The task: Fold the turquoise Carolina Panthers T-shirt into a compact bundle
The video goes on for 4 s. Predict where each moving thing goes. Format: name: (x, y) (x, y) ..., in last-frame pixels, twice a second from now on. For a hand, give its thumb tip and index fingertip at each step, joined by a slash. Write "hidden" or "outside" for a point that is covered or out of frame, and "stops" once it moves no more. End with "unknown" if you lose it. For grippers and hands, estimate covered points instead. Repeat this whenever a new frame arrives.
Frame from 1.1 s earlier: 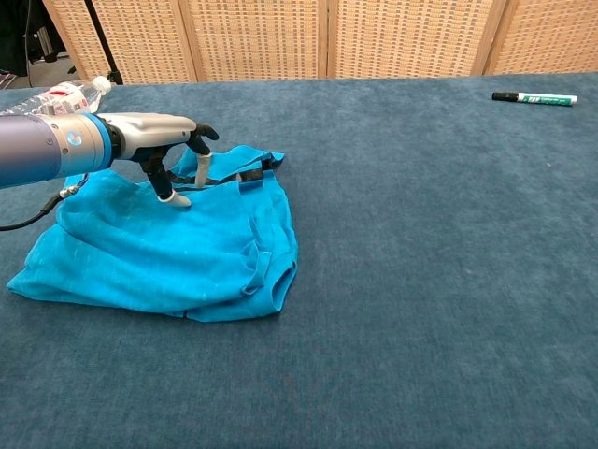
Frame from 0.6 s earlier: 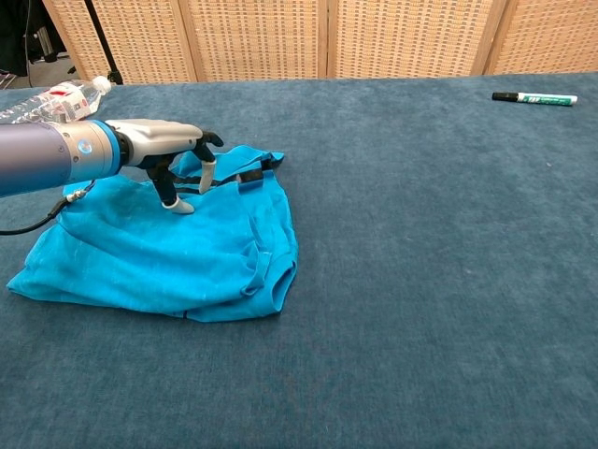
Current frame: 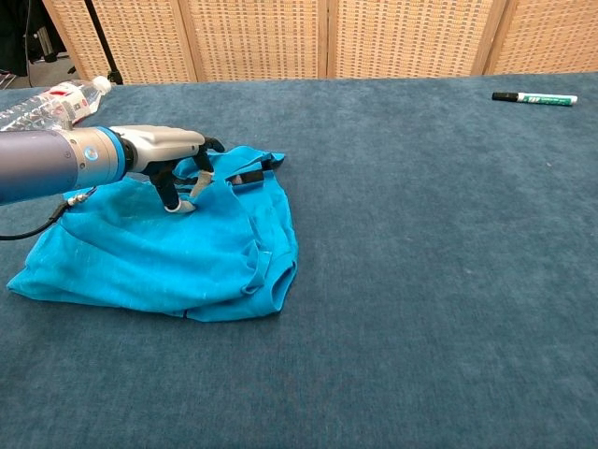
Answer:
five-fingered robot hand: (192, 208)/(192, 195) (195, 199)/(193, 187) (212, 183)/(213, 172) (226, 174)/(226, 163) (241, 173)/(242, 162) (243, 177)/(266, 123) (231, 147)/(257, 62) outside outside

